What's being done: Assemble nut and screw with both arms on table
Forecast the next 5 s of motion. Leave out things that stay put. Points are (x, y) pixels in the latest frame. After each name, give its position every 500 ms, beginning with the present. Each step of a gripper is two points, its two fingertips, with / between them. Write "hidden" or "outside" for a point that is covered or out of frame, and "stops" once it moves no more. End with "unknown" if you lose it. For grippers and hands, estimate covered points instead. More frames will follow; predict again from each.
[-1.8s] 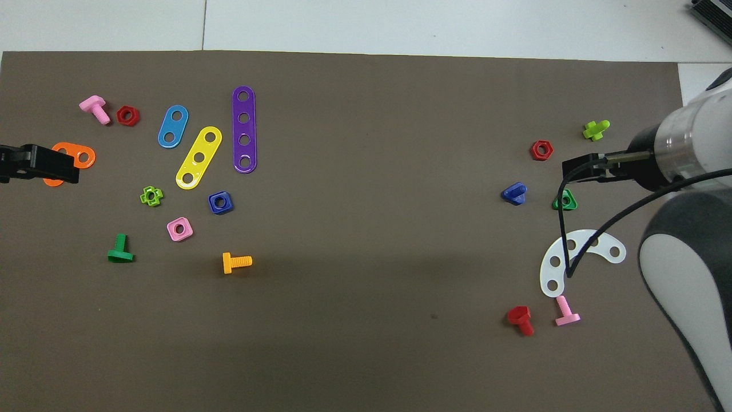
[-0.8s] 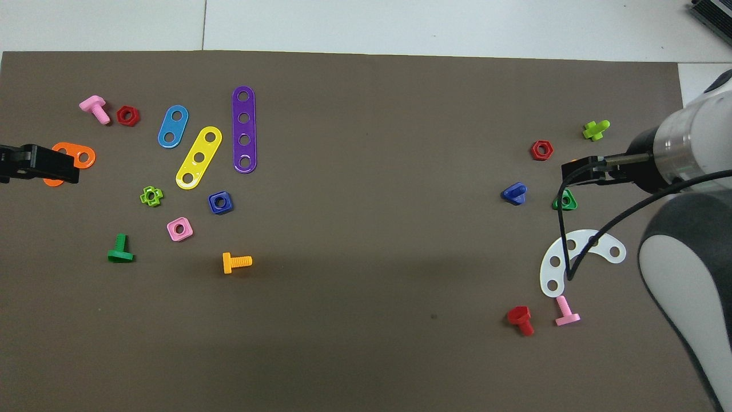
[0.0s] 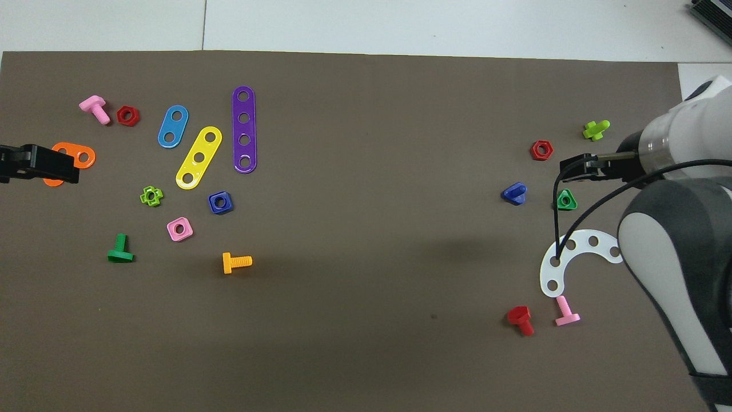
blue triangular-head screw: (515, 193) (515, 193) (515, 193) (515, 193) (515, 193) (515, 193) (513, 193) (491, 195) (462, 197) hidden hidden
robot's left gripper: (69, 174)/(3, 175) (69, 174)/(3, 175) (69, 174)/(3, 175) (69, 174)/(3, 175) (69, 174)/(3, 175) (69, 174)/(3, 175) (69, 174)/(3, 175) (69, 174)/(3, 175) (69, 174)/(3, 175) (76, 177)/(10, 177) (98, 181)/(39, 179)
robot's right gripper: (617, 175)/(563, 176) (577, 178)/(532, 179) (547, 182)/(511, 183) (528, 193)/(500, 194) (525, 191)/(502, 193) (526, 186)/(504, 188) (520, 188)/(510, 188) (488, 186)/(480, 186) (419, 200)/(411, 200) (392, 211)/(384, 211) (398, 214)/(389, 214)

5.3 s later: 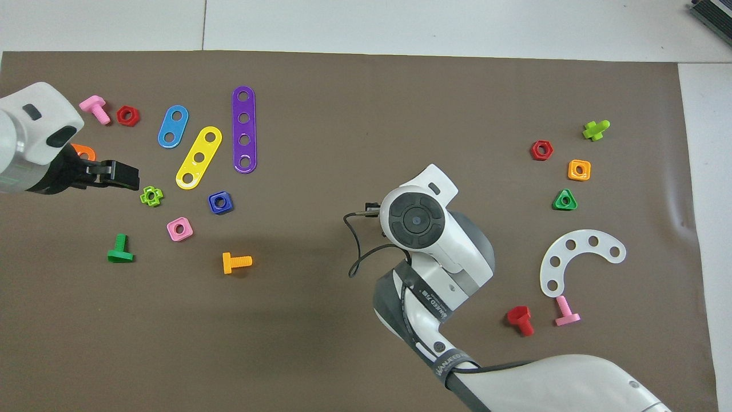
blue square nut: (221, 203) (221, 203) (221, 203) (221, 203) (237, 188) (341, 189) hidden hidden hidden hidden (392, 227)
robot's left gripper: (133, 181)/(83, 181) (201, 163)/(163, 173) (229, 187)/(198, 196) (230, 199)/(206, 206) (242, 188)/(223, 192) (342, 187)/(322, 190) (400, 206)/(380, 208) (405, 215)/(385, 217) (402, 226)/(382, 227) (406, 218)/(370, 221) (328, 156)/(284, 169)
robot's right gripper: (414, 208)/(388, 207) (477, 179)/(431, 171) (561, 166)/(510, 153) (621, 168)/(563, 162) (655, 167)/(593, 165) (655, 170)/(593, 169) (654, 172)/(592, 171) (652, 172)/(590, 171) (649, 184)/(587, 184) stops

